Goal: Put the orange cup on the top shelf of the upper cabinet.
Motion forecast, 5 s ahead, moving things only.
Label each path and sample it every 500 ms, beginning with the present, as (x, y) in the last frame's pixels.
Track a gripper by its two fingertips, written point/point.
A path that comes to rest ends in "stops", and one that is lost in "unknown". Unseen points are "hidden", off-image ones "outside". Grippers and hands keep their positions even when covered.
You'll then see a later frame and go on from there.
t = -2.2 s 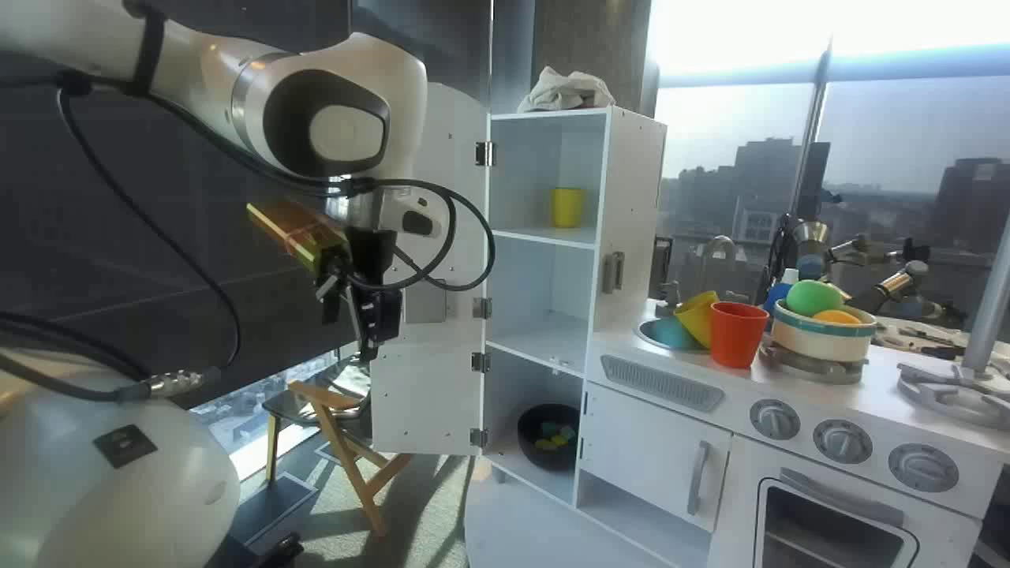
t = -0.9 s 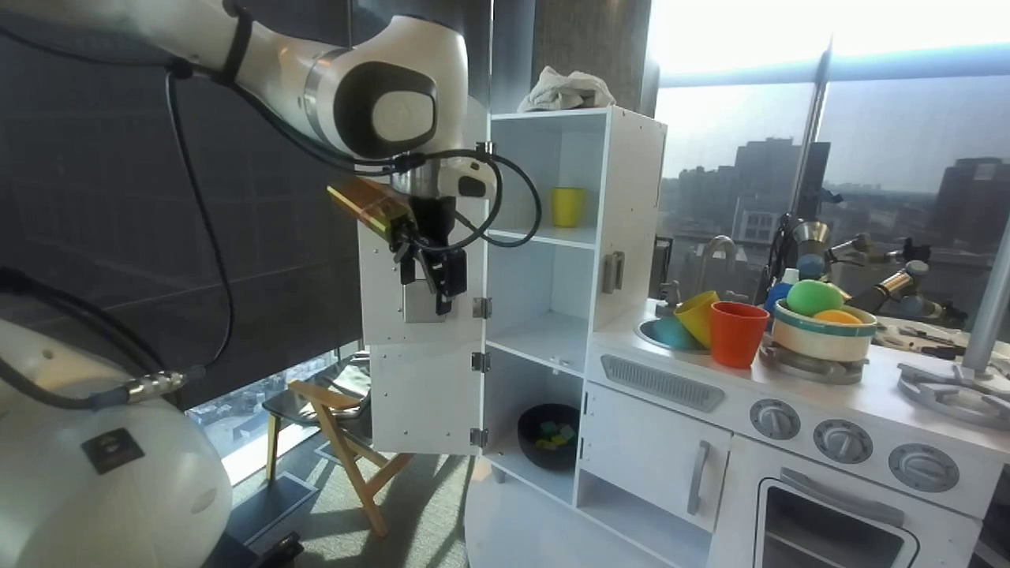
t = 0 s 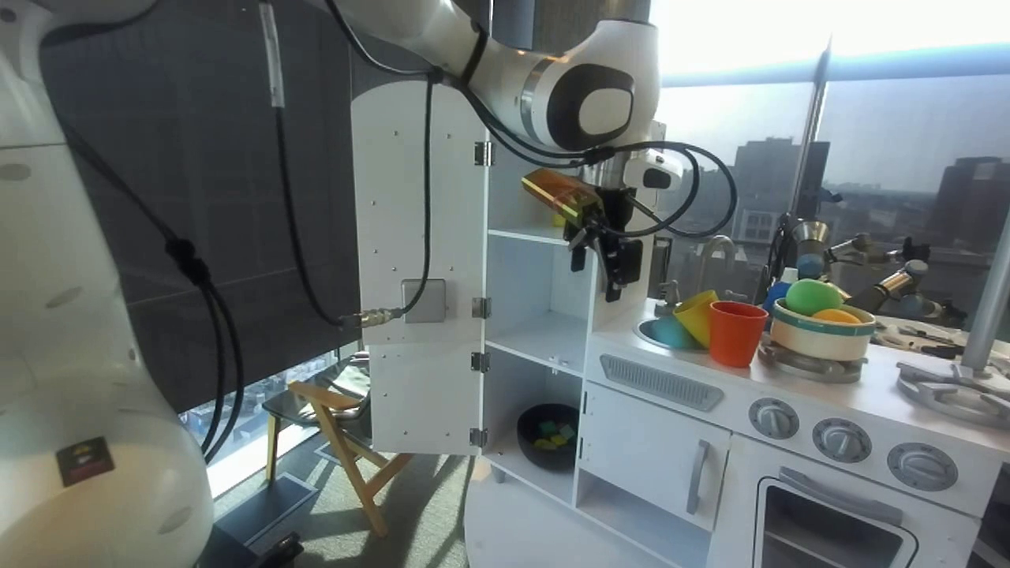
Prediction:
gripper: (610, 300)/(577, 273) (682, 300)/(646, 274) (712, 296)/(677, 269) (735, 289)/(693, 267) (748, 253)/(696, 243) (748, 265)/(698, 253) (761, 304)/(715, 287) (752, 328)/(714, 307) (762, 324)/(727, 299) (764, 340)/(730, 315) (766, 352)/(740, 329)

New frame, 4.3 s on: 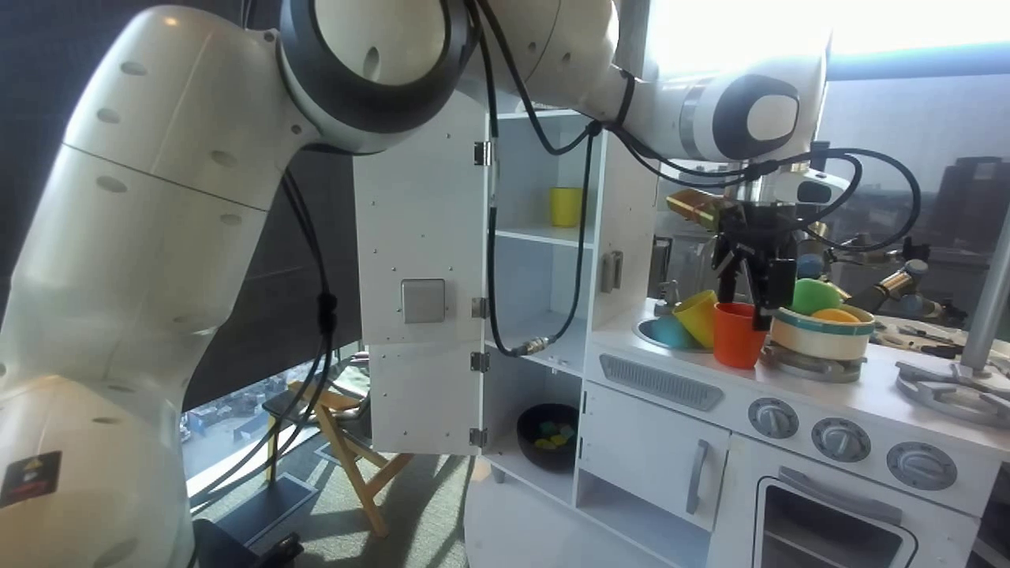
orange cup: (740, 334) (738, 334) (736, 333) (738, 328) (768, 283) (721, 265) (644, 251) (563, 236) (495, 221) (512, 195) (529, 197)
gripper: (761, 330)/(727, 305) (769, 350)/(738, 324) (749, 351)/(737, 337) (737, 361)/(736, 359) (775, 319)/(774, 316) (726, 286)/(726, 284) (647, 314)/(648, 312) (547, 309)/(547, 307) (497, 244)/(497, 242) (518, 217)/(517, 215) (541, 211)/(540, 208)

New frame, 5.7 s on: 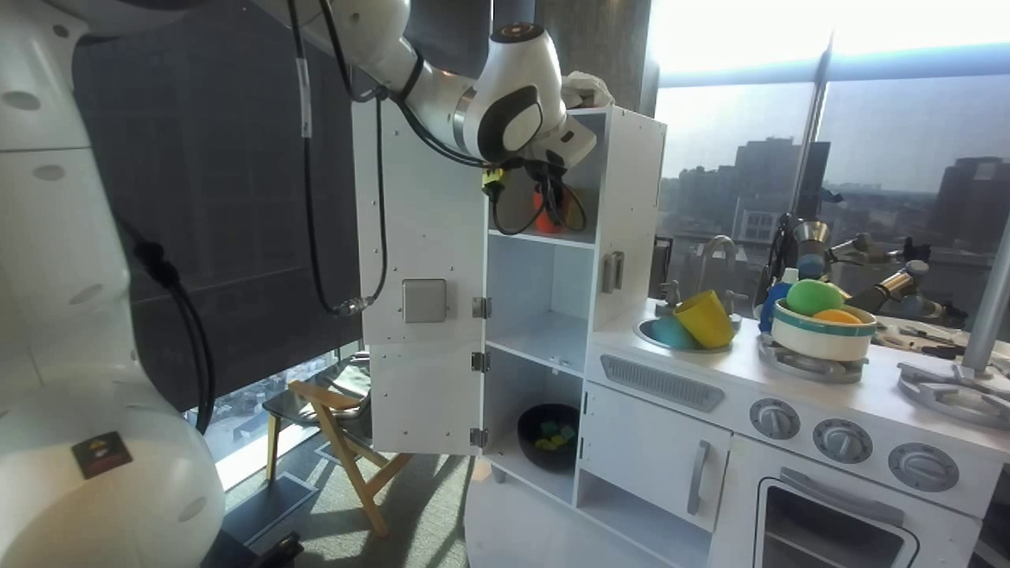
gripper: (559, 224)/(558, 211) (562, 224)/(560, 192) (559, 213)/(558, 178) (558, 235)/(554, 202) (529, 240)/(521, 211) (548, 220)/(531, 195) (547, 228)/(529, 204) (554, 224)/(532, 202) (564, 222)/(542, 202) (565, 225)/(544, 203) (573, 221)/(554, 197)

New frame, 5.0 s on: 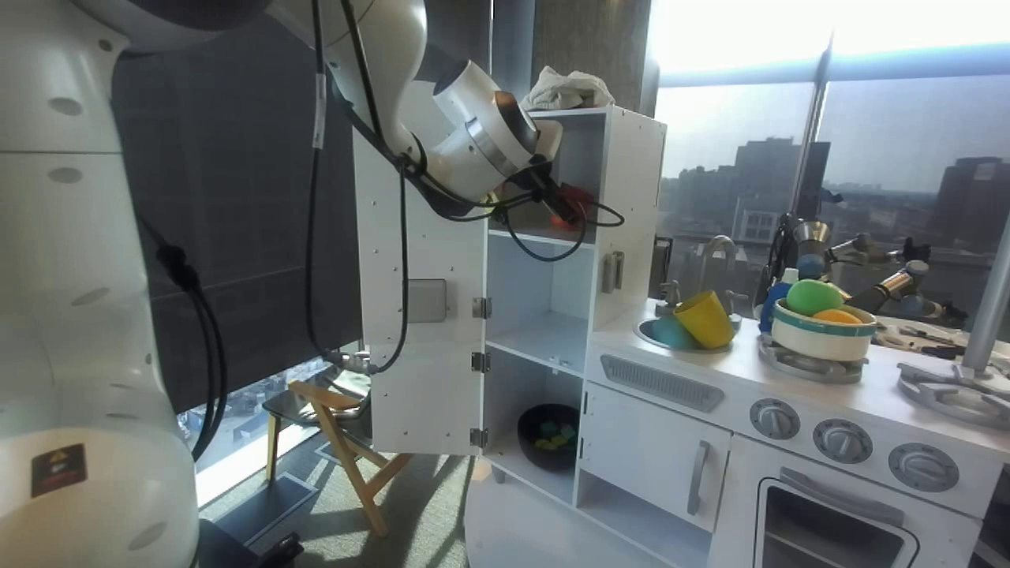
orange cup: (570, 208) (576, 207) (583, 212) (590, 217) stops
gripper: (573, 221)/(554, 197) (574, 227)/(557, 203) (577, 228)/(558, 206) (580, 228)/(560, 207) (571, 234)/(554, 209) (547, 224)/(537, 191) (588, 220)/(585, 184) (626, 260)/(633, 225) (633, 280)/(642, 251) (636, 282)/(645, 253) (701, 279)/(691, 255)

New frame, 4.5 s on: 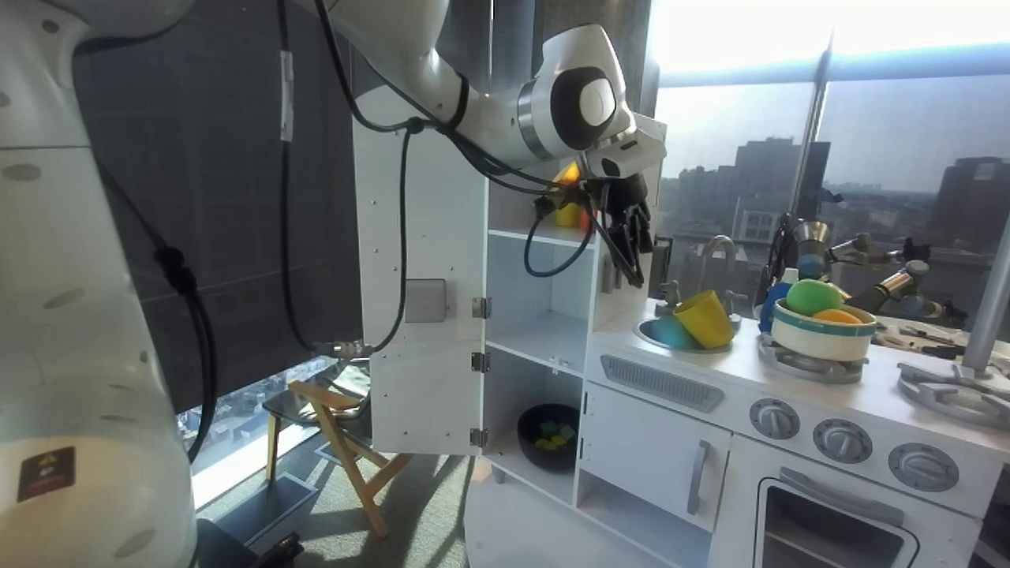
gripper: (638, 282)/(646, 253) (707, 278)/(695, 255) (754, 277)/(724, 261) (758, 286)/(723, 275) (746, 296)/(708, 289) (723, 304)/(679, 295) (703, 302)/(662, 289) (709, 298)/(669, 284) (722, 296)/(682, 283) (722, 298)/(682, 284) (734, 307)/(692, 293)

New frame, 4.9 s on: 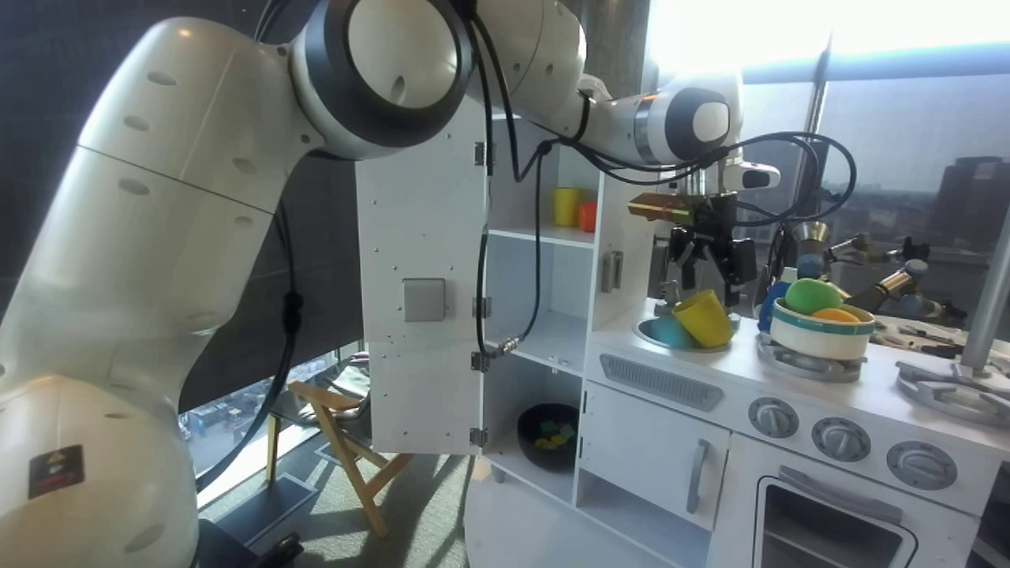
yellow cup: (704, 319) (704, 319) (704, 319) (707, 319) (710, 319) (710, 322) (715, 325) stops
gripper: (732, 305)/(691, 291) (735, 308)/(694, 294) (743, 319)/(703, 305) (738, 325)/(717, 317) (724, 323)/(720, 321) (725, 322)/(720, 320) (728, 328)/(725, 326) (735, 331)/(722, 320) (747, 336)/(723, 315) (738, 345)/(725, 332) (733, 340)/(732, 338)

